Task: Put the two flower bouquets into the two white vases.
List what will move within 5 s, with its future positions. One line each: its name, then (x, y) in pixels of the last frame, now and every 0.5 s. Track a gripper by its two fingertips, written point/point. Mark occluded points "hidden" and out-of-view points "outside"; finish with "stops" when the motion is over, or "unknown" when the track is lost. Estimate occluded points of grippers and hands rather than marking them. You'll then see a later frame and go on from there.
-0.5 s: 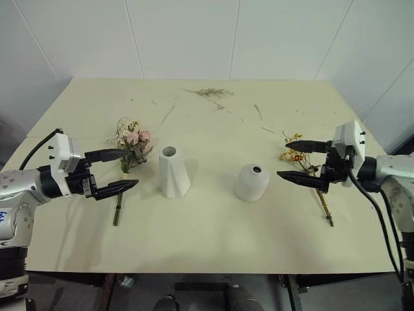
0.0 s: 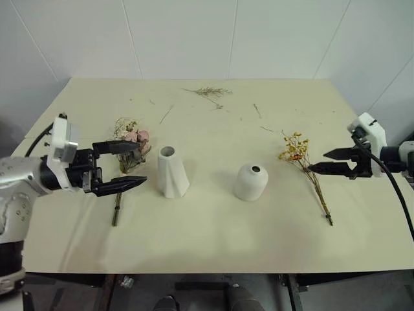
yellow flower bouquet: (305, 168) (300, 167) (296, 166) (292, 161) (280, 138) (305, 54) (277, 73) (273, 82) (270, 90) (264, 109) (256, 130)
pink rose bouquet: (127, 161) (124, 162) (121, 163) (119, 164) (115, 166) (119, 164) (120, 163) stops
left gripper: (140, 145)/(148, 178) (133, 145)/(138, 181) (126, 145)/(128, 185) (121, 146)/(122, 186) (125, 150)/(126, 187) (133, 141)/(134, 178) (142, 141)/(142, 176) (143, 139)/(144, 175) (144, 138)/(146, 173) (141, 136)/(146, 171) (108, 150)/(121, 176)
right gripper: (323, 155)/(307, 168) (315, 165)/(304, 175) (306, 174)/(300, 181) (302, 177)/(300, 181) (291, 158)/(288, 161) (285, 93)/(283, 97) (256, 116)/(253, 120) (254, 123)/(251, 127) (252, 131)/(249, 134) (256, 138)/(252, 144) (283, 149)/(279, 161)

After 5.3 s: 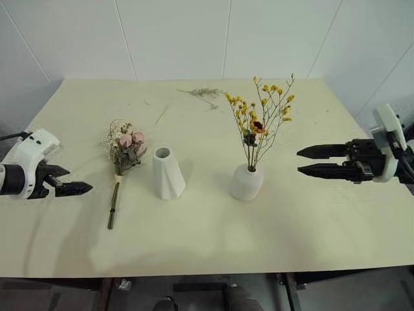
yellow flower bouquet: (256, 130) (263, 132) (263, 132) (266, 133) stops
pink rose bouquet: (123, 163) (127, 161) (128, 161) (131, 160) (133, 159) (141, 107) (133, 59) (136, 30) (147, 36) (152, 52) (167, 85)
left gripper: (71, 172)/(93, 187) (118, 200)/(129, 204) (118, 197)/(126, 199) (123, 190)/(129, 192) (124, 183)/(129, 186) (134, 150)/(138, 154) (141, 117)/(145, 120) (159, 92)/(163, 95) (171, 98)/(175, 101) (173, 110)/(176, 114) (168, 114)/(179, 127)
right gripper: (296, 154)/(297, 169) (287, 148)/(289, 168) (294, 155)/(295, 182) (297, 155)/(297, 189) (298, 153)/(298, 192) (299, 153)/(300, 194) (304, 147)/(300, 188) (306, 149)/(298, 188) (307, 151)/(297, 189) (306, 149)/(294, 186) (305, 147)/(291, 183)

